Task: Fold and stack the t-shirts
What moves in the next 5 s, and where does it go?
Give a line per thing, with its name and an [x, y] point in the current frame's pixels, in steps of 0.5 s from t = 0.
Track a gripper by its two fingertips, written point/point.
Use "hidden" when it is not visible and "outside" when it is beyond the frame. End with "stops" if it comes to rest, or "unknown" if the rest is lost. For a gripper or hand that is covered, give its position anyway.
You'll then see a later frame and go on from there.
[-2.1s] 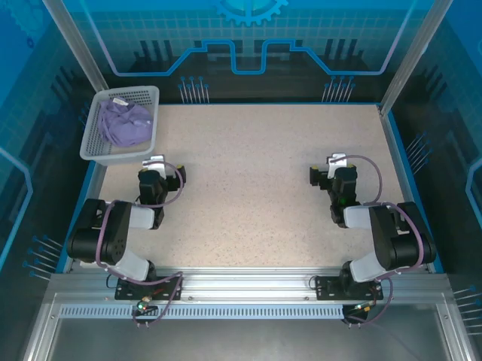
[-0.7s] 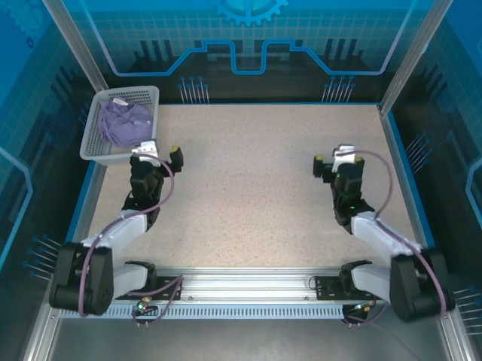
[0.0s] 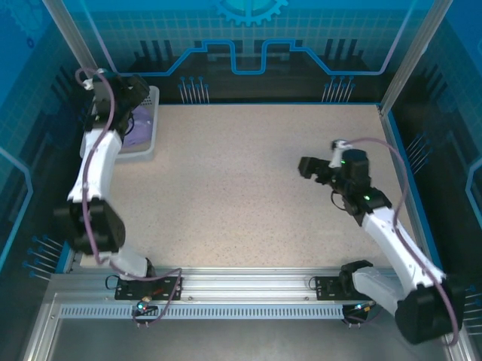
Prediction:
purple t-shirt: [125, 123] [125, 123] [130, 117] [171, 98] [252, 134] [251, 177] [251, 186] stops
robot's left gripper: [118, 104]/[138, 85] [132, 134]/[144, 123] [132, 126]/[132, 125] [160, 23]/[160, 23] [219, 69]/[233, 65] [194, 165]/[216, 152] [234, 199]/[252, 188] [237, 209]/[252, 202] [238, 205]/[250, 200] [236, 212]/[251, 208] [239, 212]/[246, 209]
robot's right gripper: [304, 160]/[327, 164] [261, 186]/[279, 179] [262, 186]/[281, 180] [267, 176]/[287, 170] [284, 164]/[309, 163] [296, 187]/[317, 195] [285, 186]/[302, 193] [295, 181]/[304, 186] [299, 177]/[300, 177] stops

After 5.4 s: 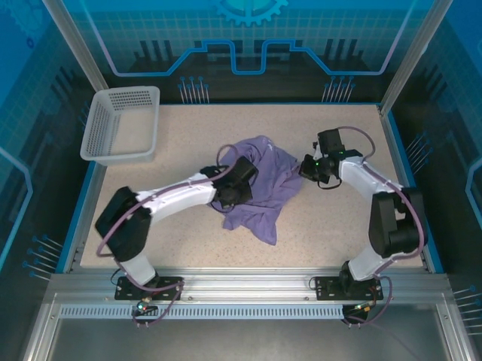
purple t-shirt: [252, 187] [250, 160] [240, 159] [229, 124] [219, 78] [229, 115] [242, 157] [247, 174] [242, 168] [234, 163] [227, 161]
robot's left gripper: [240, 198]/[241, 198] [185, 94]/[186, 94] [138, 73]/[139, 73] [150, 42]/[151, 42] [150, 4]/[150, 4] [193, 152]/[193, 152] [214, 173]/[232, 186] [192, 183]/[216, 172] [192, 193]/[207, 182] [205, 201]/[217, 191] [176, 201]/[192, 183]
robot's right gripper: [301, 173]/[302, 173] [327, 126]/[327, 126] [343, 110]/[343, 110] [302, 67]/[302, 67] [294, 33]/[294, 33] [293, 120]/[293, 120] [314, 142]/[332, 146] [311, 190]/[325, 197] [311, 194]/[318, 198] [286, 132]/[291, 133] [295, 125]/[312, 132]

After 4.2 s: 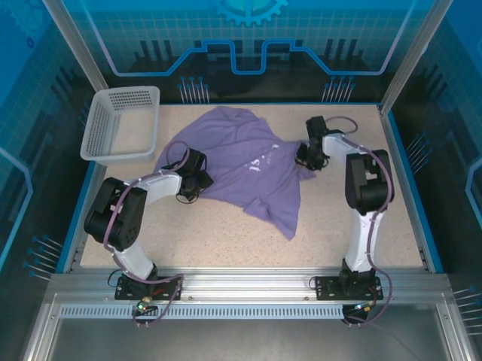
purple t-shirt: [238, 164] [231, 162] [224, 161] [221, 160] [221, 160] [221, 159] [223, 156] [224, 152] [234, 150] [240, 150] [247, 135]
robot's left gripper: [195, 193]/[206, 184] [202, 209]/[218, 195] [159, 214]/[172, 194] [151, 229]/[160, 212] [155, 224]/[163, 210] [154, 219]/[159, 210] [157, 214]/[157, 214] [156, 184]/[156, 184] [166, 202]/[166, 202] [194, 135]/[194, 135] [173, 51]/[173, 51]
robot's right gripper: [301, 165]/[303, 166] [281, 124]/[296, 128] [308, 167]/[321, 176] [308, 193]/[318, 203] [308, 193]/[315, 200] [301, 190]/[307, 195] [304, 191]/[305, 191] [319, 162]/[320, 162] [336, 184]/[336, 184] [336, 133]/[336, 133] [383, 59]/[383, 60]

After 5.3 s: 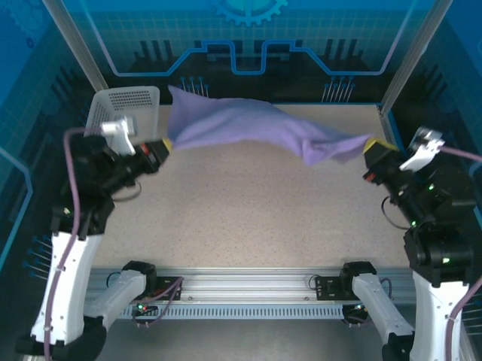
purple t-shirt: [252, 126] [259, 183] [256, 181] [243, 176] [230, 170] [231, 173] [235, 177] [245, 181] [275, 183] stops
robot's left gripper: [169, 141]/[169, 141] [183, 169]/[183, 169] [204, 139]/[204, 139] [171, 33]/[171, 33] [173, 194]/[181, 188] [164, 177]/[178, 165] [187, 195]/[201, 185] [195, 192]/[210, 184] [221, 187]/[239, 180] [199, 152]/[216, 142] [209, 160]/[224, 154]
robot's right gripper: [371, 138]/[371, 138] [340, 154]/[340, 154] [320, 143]/[320, 143] [357, 40]/[358, 40] [324, 177]/[324, 177] [319, 166]/[333, 172] [266, 145]/[277, 146] [286, 147]/[295, 151] [326, 155]/[337, 164] [312, 133]/[327, 143] [298, 186]/[313, 194]

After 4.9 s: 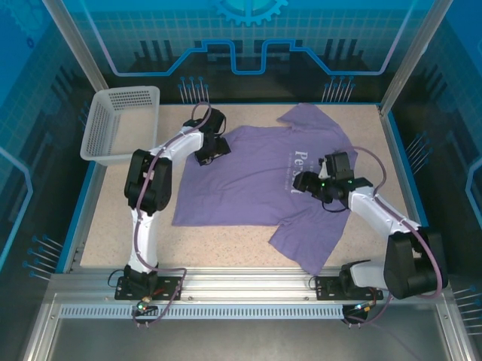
robot's left gripper: [207, 161]/[223, 154] [214, 160]/[226, 156] [216, 159]/[223, 157] [219, 157]/[219, 157] [205, 134]/[206, 134] [170, 127]/[186, 116] [192, 174]/[209, 164] [183, 211]/[199, 203] [180, 211]/[194, 200] [171, 216]/[187, 203] [165, 229]/[175, 219]
robot's right gripper: [296, 183]/[312, 191] [295, 185]/[310, 192] [295, 185]/[310, 192] [294, 188]/[308, 194] [295, 192]/[308, 198] [298, 190]/[313, 197] [296, 211]/[312, 217] [302, 232]/[317, 238] [307, 226]/[323, 233] [307, 224]/[325, 234] [297, 223]/[316, 230]

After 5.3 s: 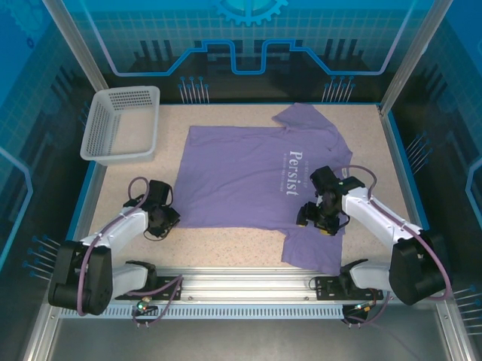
purple t-shirt: [270, 181] [271, 181] [271, 181] [272, 176] [273, 168] [271, 165] [270, 167] [268, 171] [267, 174] [269, 168] [270, 165]
robot's left gripper: [169, 228]/[174, 224] [174, 223]/[174, 223] [176, 215]/[177, 215] [176, 205]/[176, 205] [182, 181]/[182, 181] [180, 175]/[180, 175] [177, 176]/[177, 176] [173, 219]/[173, 219] [170, 217]/[170, 216] [176, 182]/[176, 182] [170, 174]/[181, 165]
robot's right gripper: [302, 225]/[320, 231] [309, 243]/[322, 251] [299, 256]/[306, 259] [303, 246]/[304, 246] [301, 204]/[301, 204] [303, 194]/[303, 194] [299, 193]/[299, 193] [304, 224]/[304, 224] [302, 227]/[302, 227] [302, 192]/[302, 192] [307, 175]/[316, 186]

